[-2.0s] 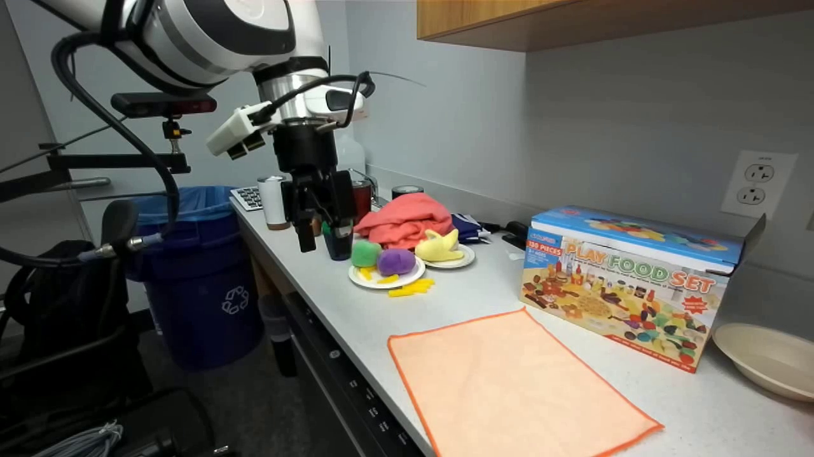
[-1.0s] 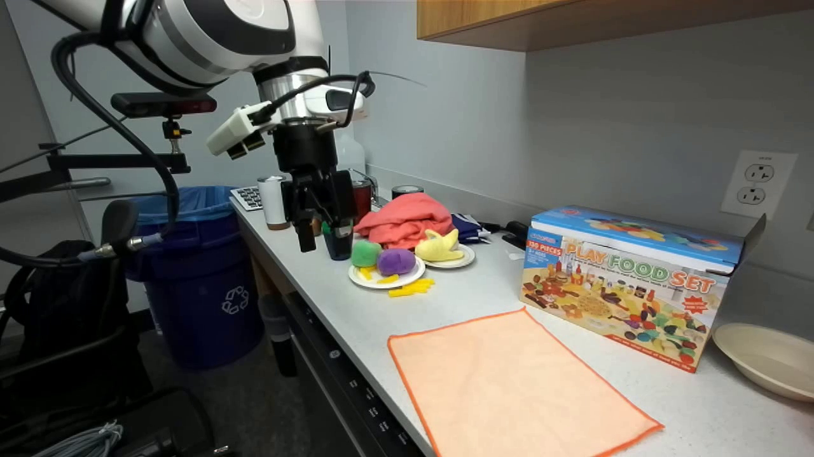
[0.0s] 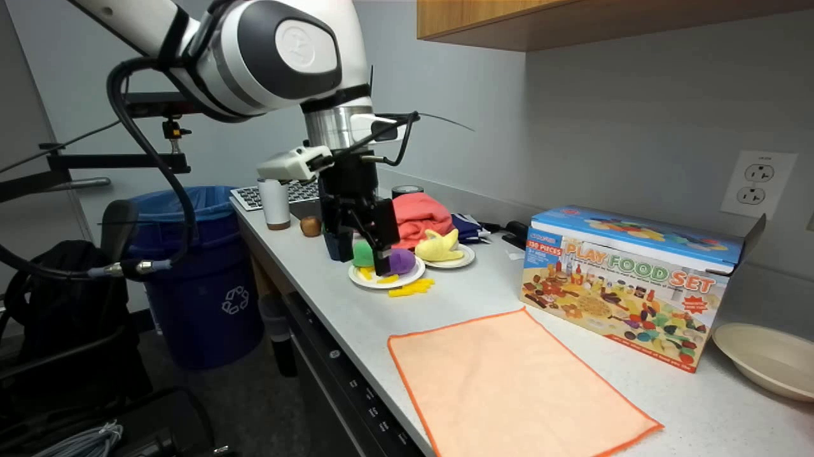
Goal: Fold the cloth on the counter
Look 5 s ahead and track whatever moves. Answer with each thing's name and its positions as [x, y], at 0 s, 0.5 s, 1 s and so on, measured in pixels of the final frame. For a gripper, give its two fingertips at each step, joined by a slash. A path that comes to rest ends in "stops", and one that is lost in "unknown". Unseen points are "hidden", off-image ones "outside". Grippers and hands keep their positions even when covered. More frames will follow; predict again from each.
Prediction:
orange cloth: [511, 386] [511, 386] [511, 386] [511, 386] [511, 386] [503, 385] [490, 381] [480, 377] [482, 379] [488, 386] [490, 388]
gripper: [384, 272]/[350, 260] [401, 289]/[368, 274] [403, 291]/[370, 277] [392, 322]/[361, 305] [397, 340]/[368, 321] [394, 343]/[379, 333] [388, 336]/[387, 335] [379, 315]/[379, 315] [413, 328]/[412, 328] [451, 345]/[450, 345] [463, 346]/[462, 346]

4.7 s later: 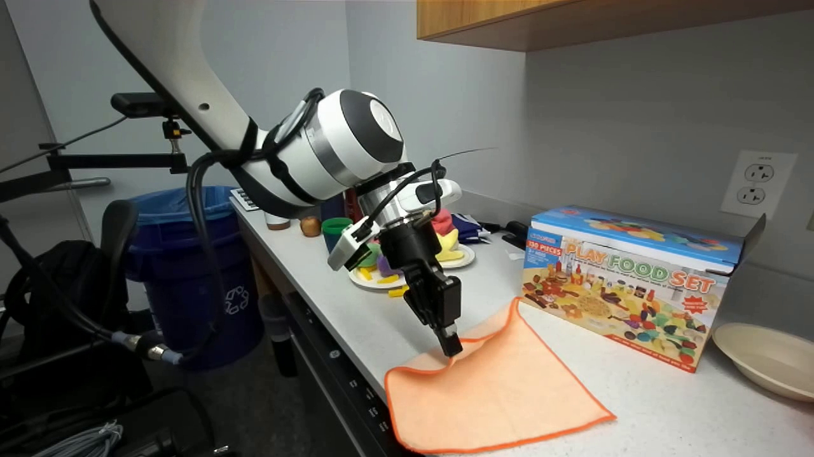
orange cloth: [490, 388] [491, 388] [491, 388] [499, 390] [507, 392] [513, 393] [520, 394] stops
gripper: [456, 350]/[455, 350] [461, 342]/[460, 342] [461, 342]/[460, 342] [483, 347]/[483, 347] [540, 353]/[539, 353] [562, 362]/[561, 362] [585, 368]/[582, 369] [606, 362]/[582, 370] [607, 363]/[560, 367] [566, 387]/[512, 373] [540, 413]/[487, 393]

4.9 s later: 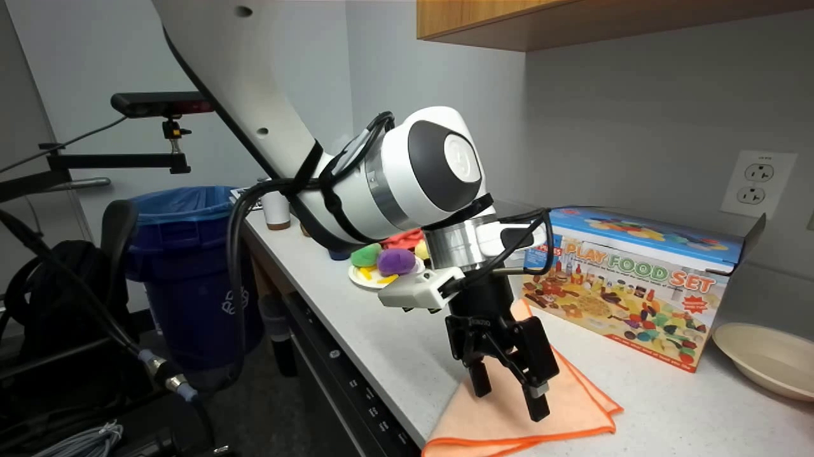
orange cloth: [521, 394] [521, 394] [521, 394] [521, 395] [521, 396] [520, 400] [529, 408] [537, 394] [535, 375] [528, 364] [519, 358]
gripper: [540, 413]/[487, 393] [539, 410]/[484, 391] [517, 434]/[461, 407] outside/[437, 429] outside/[436, 445] [444, 454]/[441, 452] outside [530, 406]/[527, 406] [526, 326]/[524, 326] [510, 308]/[509, 308] [494, 300]/[486, 301]

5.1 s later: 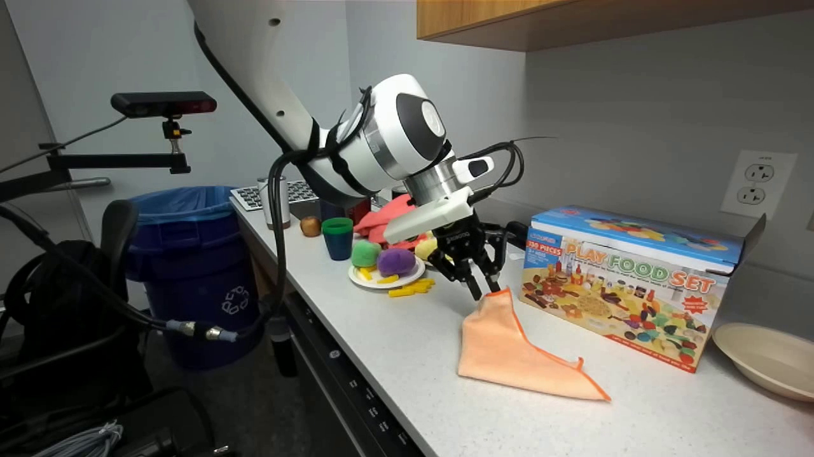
orange cloth: [516, 357] [514, 359] [514, 359] [514, 359] [514, 359] [514, 359] [514, 359] [514, 359] [519, 362] [527, 367] [548, 365]
gripper: [496, 293]/[481, 296] [506, 273]/[465, 281] [543, 286]/[494, 290] [544, 290]/[495, 293] [564, 323]/[512, 316] [624, 362]/[564, 344] [632, 378]/[572, 356] [635, 398]/[573, 371] [606, 404]/[576, 387] [592, 397]/[591, 396] [624, 376]/[622, 375]

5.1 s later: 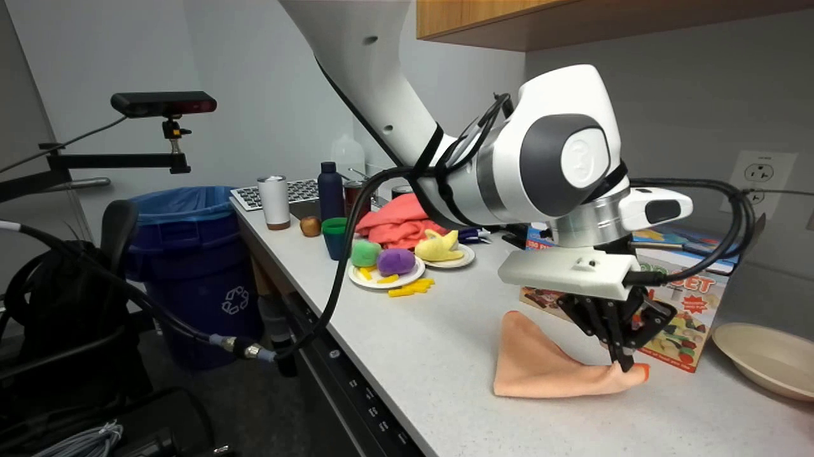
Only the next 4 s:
orange cloth: [551, 364] [548, 349] [529, 333] [518, 329] [513, 332] stops
gripper: [625, 367]/[623, 367] [598, 310]/[596, 310] [542, 280]/[540, 280] [497, 280]/[495, 280] [487, 290]/[460, 289] [507, 285]/[456, 283] [528, 272]/[472, 272] [522, 265]/[465, 264] [521, 268]/[465, 266]

